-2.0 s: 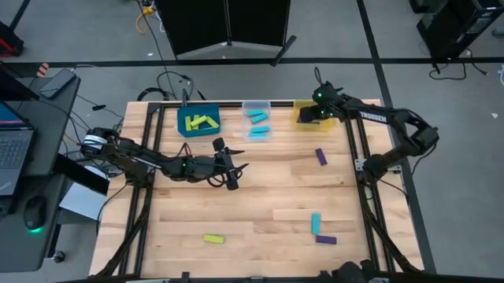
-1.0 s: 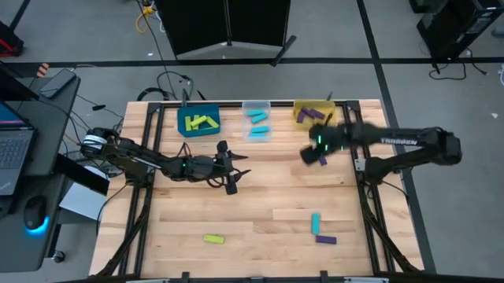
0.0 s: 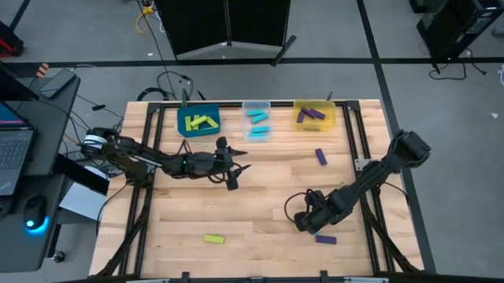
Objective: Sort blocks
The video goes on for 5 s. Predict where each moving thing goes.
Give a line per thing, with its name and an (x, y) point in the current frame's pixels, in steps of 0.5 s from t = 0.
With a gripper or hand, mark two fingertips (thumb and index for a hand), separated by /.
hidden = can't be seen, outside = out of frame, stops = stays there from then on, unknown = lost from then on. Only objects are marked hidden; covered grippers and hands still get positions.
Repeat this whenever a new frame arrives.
cyan block: hidden (319, 225) (316, 213) hidden hidden hidden hidden hidden hidden (259, 122) (259, 122)
robot's left gripper: (248, 153)/(251, 165) (248, 153)/(251, 165) (245, 155)/(248, 166) (245, 160)/(246, 167) (245, 166)/(245, 169) (244, 171)/(244, 173) (243, 174)/(243, 176) (241, 174)/(241, 176) (224, 177)/(224, 177) (205, 208)/(205, 209) (210, 230)/(207, 238)
robot's right gripper: (309, 224)/(319, 221) (313, 223)/(322, 220) (312, 217)/(317, 213) (292, 169)/(295, 166) (260, 126)/(262, 122) (257, 128)/(258, 123) (256, 129)/(258, 124) (256, 130)/(258, 124) (247, 142)/(247, 142) (260, 168)/(260, 168) (264, 177)/(265, 177)

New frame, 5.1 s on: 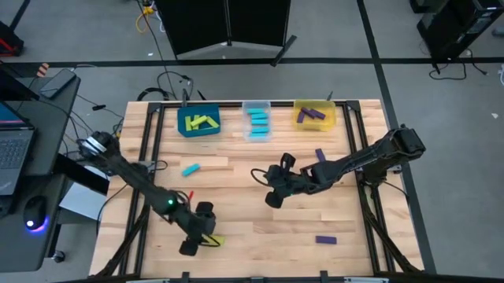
lime green block: (213, 238) (217, 239) (217, 238) hidden (209, 123) hidden hidden hidden hidden hidden (212, 121)
robot's left gripper: (212, 232)/(208, 241) (216, 232)/(213, 245) (216, 233)/(215, 238) (221, 197)/(221, 202) (211, 132)/(214, 136) (203, 115)/(206, 118) (205, 117)/(211, 123) (224, 116)/(228, 123) (229, 126)/(232, 134) (231, 132)/(234, 140) (234, 138)/(235, 145)
robot's right gripper: (264, 177)/(265, 176) (264, 182)/(264, 182) (264, 181)/(265, 181) (265, 181)/(266, 181) (267, 179)/(268, 179) (267, 165)/(267, 164) (282, 151)/(283, 150) (315, 159)/(319, 156) (318, 159)/(323, 155) (318, 159)/(321, 156) (305, 131)/(308, 128)

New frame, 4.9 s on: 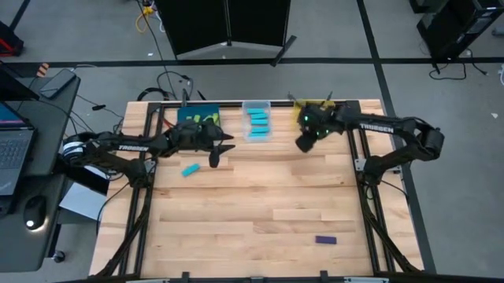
robot's left gripper: (234, 138)/(236, 146) (234, 138)/(235, 145) (234, 138)/(235, 146) (235, 140)/(236, 148) (234, 154)/(234, 158) (217, 166)/(217, 166) (190, 166)/(192, 171) (187, 161)/(192, 169) (189, 164)/(194, 172) (193, 167)/(195, 171) (222, 140)/(223, 144)
robot's right gripper: (306, 140)/(310, 136) (308, 116)/(312, 113) (313, 119)/(317, 117) (312, 120)/(319, 115) (308, 119)/(308, 118) (277, 158)/(277, 158) (273, 168)/(273, 168) (274, 168)/(274, 168) (274, 168)/(274, 168) (275, 170)/(275, 170) (276, 176)/(276, 176)

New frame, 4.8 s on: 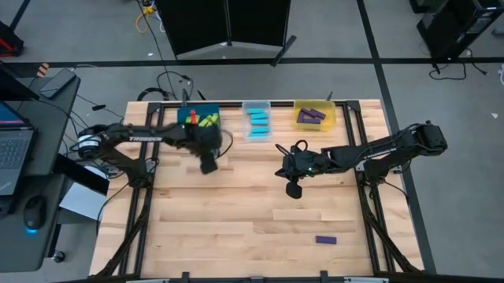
robot's left gripper: (209, 155)/(210, 159) (248, 126)/(248, 131) (257, 131)/(257, 135) (256, 131)/(256, 137) (264, 128)/(264, 134) (264, 141)/(264, 144) (256, 147)/(256, 151) (256, 148)/(256, 152) (255, 147)/(256, 151) (255, 144)/(255, 147) (258, 147)/(258, 147)
robot's right gripper: (276, 174)/(276, 174) (278, 177)/(278, 177) (281, 180)/(281, 179) (281, 180)/(281, 179) (286, 179)/(286, 177) (303, 195)/(303, 194) (315, 235)/(316, 230) (323, 248)/(325, 235) (327, 246)/(327, 235) (319, 221)/(318, 216) (308, 144)/(309, 139)

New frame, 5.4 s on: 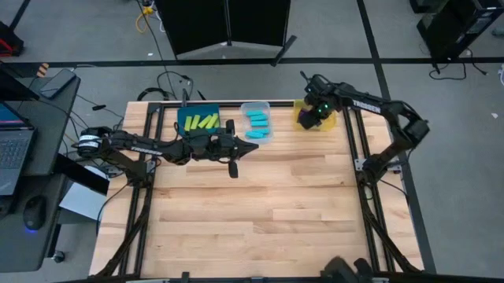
robot's left gripper: (258, 146)/(258, 146) (258, 146)/(258, 146) (258, 145)/(258, 146) (254, 147)/(254, 147) (241, 146)/(241, 146) (228, 148)/(228, 148) (219, 147)/(219, 148) (211, 150)/(211, 150) (198, 148)/(198, 149) (198, 156)/(198, 156) (198, 156)/(198, 156)
robot's right gripper: (311, 121)/(315, 118) (318, 116)/(322, 115) (320, 117)/(328, 114) (302, 119)/(302, 119) (292, 138)/(292, 138) (294, 147)/(294, 147) (303, 153)/(303, 153) (308, 154)/(308, 154) (313, 154)/(313, 154) (314, 153)/(314, 153) (314, 148)/(315, 147)

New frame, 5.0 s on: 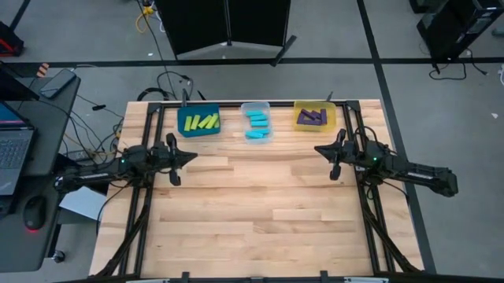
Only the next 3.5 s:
human hand: outside outside outside outside outside (1, 250)/(12, 241) (20, 215)/(36, 208) (24, 206)/(43, 200)

